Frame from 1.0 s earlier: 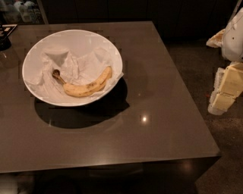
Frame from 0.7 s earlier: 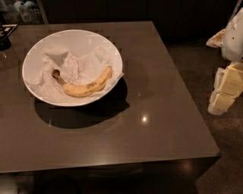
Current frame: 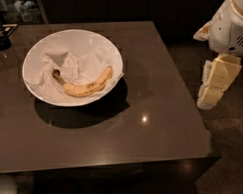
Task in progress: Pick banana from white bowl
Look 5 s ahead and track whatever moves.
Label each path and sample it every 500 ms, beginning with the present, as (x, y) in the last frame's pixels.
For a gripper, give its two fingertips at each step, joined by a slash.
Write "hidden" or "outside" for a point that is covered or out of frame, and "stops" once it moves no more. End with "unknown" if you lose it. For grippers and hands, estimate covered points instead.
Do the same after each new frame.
robot gripper: (204, 107)/(195, 37) (190, 102)/(181, 30) (177, 101)/(169, 27) (144, 96)/(139, 26) (129, 93)/(126, 24) (120, 90)/(118, 24) (107, 88)/(105, 27) (93, 85)/(92, 31) (85, 87)/(84, 38) (83, 90)/(82, 45) (82, 95)/(82, 52)

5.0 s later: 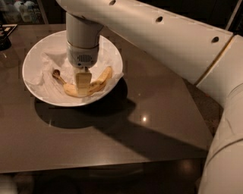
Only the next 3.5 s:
yellow banana: (86, 86) (86, 86) (86, 86) (86, 86) (85, 87) (86, 82) (86, 78) (85, 76)
robot gripper: (82, 95)/(82, 52) (84, 99)/(83, 57) (86, 101)/(85, 61) (88, 101)/(87, 72) (88, 100)/(87, 85) (90, 96)/(89, 82) (90, 93)/(89, 78) (90, 91)/(90, 75)

